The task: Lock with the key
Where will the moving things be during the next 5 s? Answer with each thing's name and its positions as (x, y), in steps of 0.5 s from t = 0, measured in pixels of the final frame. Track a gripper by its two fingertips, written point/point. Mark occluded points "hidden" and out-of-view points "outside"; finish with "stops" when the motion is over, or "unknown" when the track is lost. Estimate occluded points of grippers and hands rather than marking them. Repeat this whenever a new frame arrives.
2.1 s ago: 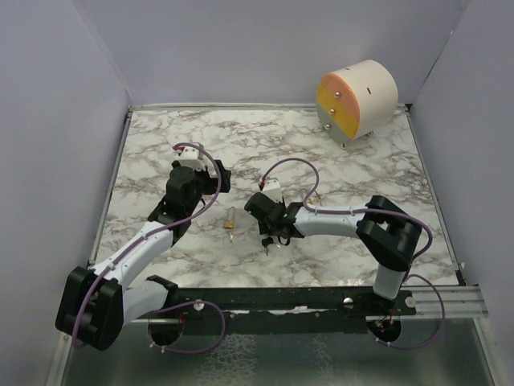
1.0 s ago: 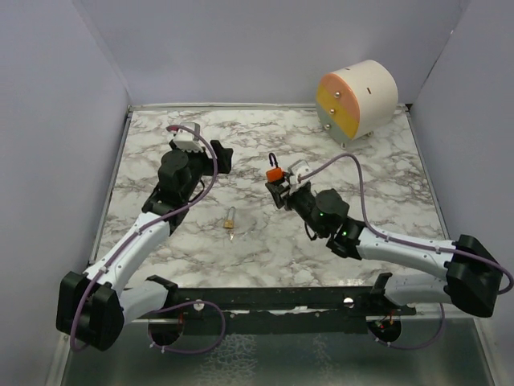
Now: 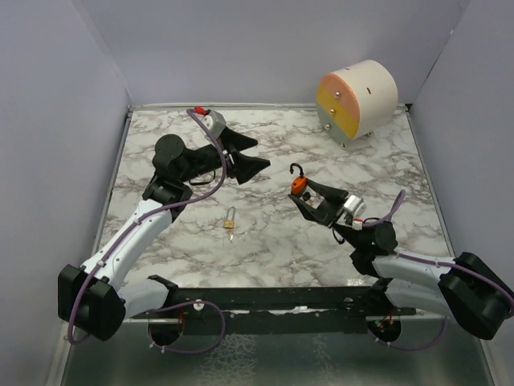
orange padlock: (299, 183) (291, 202) (287, 203) (287, 203) (287, 202) (287, 200) (287, 195) (287, 188) (283, 178) (279, 178) (278, 176)
black-headed keys: (307, 198) (295, 213) (290, 216) (289, 219) (289, 219) (288, 217) (289, 213) (288, 208) (286, 196) (283, 195) (282, 194)
robot's left gripper: (259, 143)/(270, 162) (279, 173)/(278, 193) (278, 179)/(278, 194) (278, 178)/(279, 194) (280, 185)/(280, 189) (281, 184)/(280, 193) (281, 182)/(282, 191) (282, 181)/(282, 181) (280, 170)/(280, 170) stops
robot's right gripper: (291, 192)/(301, 179) (286, 210)/(292, 194) (283, 212)/(288, 196) (282, 211)/(288, 196) (282, 211)/(288, 196) (282, 209)/(288, 194) (282, 205)/(289, 190) (281, 200)/(288, 186) (276, 186)/(285, 173) (272, 185)/(282, 172) (272, 182)/(283, 170)

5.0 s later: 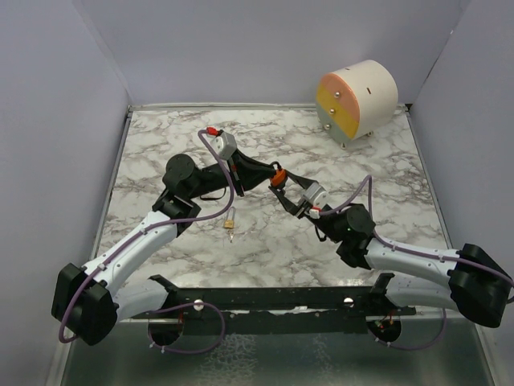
orange padlock: (278, 176) (278, 175) (279, 175) (279, 172) (277, 170) (279, 169) (279, 165) (278, 162) hidden hidden (274, 155)
black-headed keys: (282, 194) (281, 192) (283, 192) (282, 189) (280, 187) (283, 185) (283, 181) (282, 178) hidden hidden (279, 172)
robot's left gripper: (276, 171)/(277, 172) (277, 170)/(277, 170) (278, 172)/(278, 172) (278, 171)/(278, 171) (277, 168)/(277, 169) (277, 168)/(277, 169) (278, 170)/(278, 171) (275, 162)/(275, 163) (280, 176)/(281, 177) (281, 192)/(282, 193) (273, 154)/(273, 155)
robot's right gripper: (272, 182)/(283, 170) (271, 178)/(282, 167) (273, 180)/(284, 169) (273, 179)/(284, 167) (270, 174)/(282, 163) (272, 172)/(283, 161) (271, 172)/(283, 161) (265, 163)/(276, 151) (270, 179)/(280, 167) (272, 196)/(280, 184) (261, 158)/(273, 146)

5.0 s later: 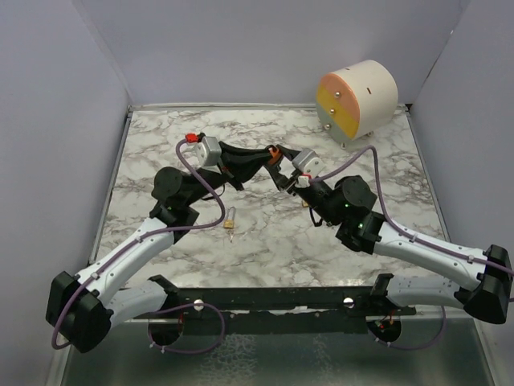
orange padlock: (275, 155) (272, 154) (265, 157) (261, 156) (262, 157) (263, 159) (263, 159) (263, 159) (264, 159) (269, 163) (273, 167)
black-headed keys: (279, 171) (277, 176) (266, 173) (261, 171) (263, 175) (265, 177) (265, 177) (265, 177) (266, 177) (271, 181) (277, 185)
robot's left gripper: (273, 155)/(273, 156) (272, 150)/(272, 151) (266, 154)/(267, 154) (262, 146)/(263, 146) (263, 149)/(263, 150) (264, 151)/(265, 152) (265, 151)/(265, 152) (265, 152)/(265, 152) (265, 152)/(265, 152) (265, 151)/(266, 152) (270, 158)/(270, 159)
robot's right gripper: (261, 159)/(273, 146) (257, 164)/(278, 142) (269, 154)/(303, 135) (268, 166)/(301, 146) (256, 170)/(287, 148) (253, 174)/(280, 153) (247, 172)/(272, 154) (249, 162)/(269, 149) (248, 164)/(267, 151) (253, 161)/(268, 152) (264, 171)/(278, 160)

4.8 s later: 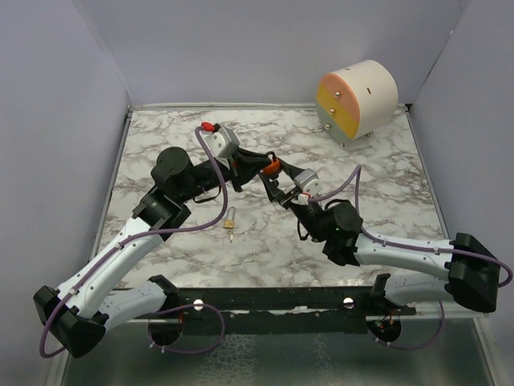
orange padlock: (272, 166) (275, 168) (275, 167) (276, 166) (277, 166) (275, 164) (273, 162) (271, 156) (269, 150) (271, 151) (272, 152)
black-headed keys: (275, 184) (278, 186) (278, 185) (280, 185) (281, 184) (279, 181) (278, 178) (276, 172) stops
robot's right gripper: (261, 168)/(275, 158) (264, 170)/(278, 160) (264, 169)/(278, 159) (266, 168)/(280, 158) (267, 167)/(281, 156) (263, 163)/(279, 152) (262, 163)/(277, 152) (257, 154)/(272, 143) (255, 150)/(270, 139) (258, 152)/(272, 141) (260, 153)/(273, 142)

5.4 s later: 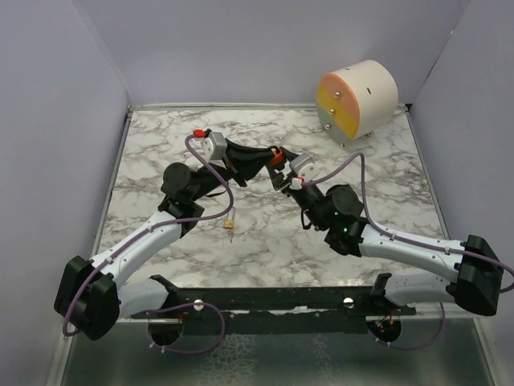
orange padlock: (276, 157) (274, 166) (272, 163) (269, 166) (269, 166) (269, 166) (269, 166) (269, 166) (271, 166) (273, 165) (274, 163)
robot's left gripper: (274, 153)/(275, 155) (269, 153)/(274, 162) (254, 143)/(262, 156) (254, 130)/(265, 148) (250, 138)/(258, 149) (258, 150)/(262, 159) (262, 152)/(266, 162) (263, 151)/(268, 161) (269, 155)/(269, 157) (272, 155)/(273, 157) (276, 156)/(277, 157)
robot's right gripper: (263, 157)/(277, 147) (261, 166)/(274, 155) (260, 166)/(273, 155) (258, 168)/(270, 158) (257, 169)/(270, 159) (257, 169)/(270, 159) (257, 169)/(269, 159) (257, 169)/(270, 159) (258, 169)/(271, 158) (261, 165)/(275, 155) (264, 161)/(279, 152)

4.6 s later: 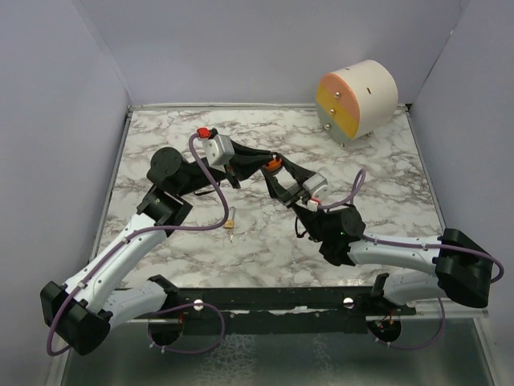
orange padlock: (273, 164) (274, 162) (276, 161) (277, 159) (274, 152) (271, 145) (271, 142) (274, 142) (282, 157) (271, 161) (266, 160)
black-headed keys: hidden hidden hidden (276, 173) (274, 167) (270, 160) (270, 158) (275, 158) (284, 175) (273, 184) (266, 184)
robot's left gripper: (273, 155)/(274, 157) (276, 155)/(277, 157) (276, 154)/(277, 156) (276, 156)/(276, 157) (275, 149)/(275, 151) (270, 144)/(271, 146) (271, 139)/(271, 141) (274, 139)/(275, 141) (278, 147)/(279, 148) (272, 152)/(273, 152) (266, 144)/(267, 145)
robot's right gripper: (262, 164)/(276, 154) (265, 161)/(279, 152) (265, 160)/(280, 151) (265, 159)/(279, 149) (262, 150)/(277, 141) (256, 145)/(272, 136) (255, 140)/(272, 130) (259, 138)/(276, 130) (269, 154)/(285, 146) (256, 176)/(289, 158) (288, 169)/(309, 160)

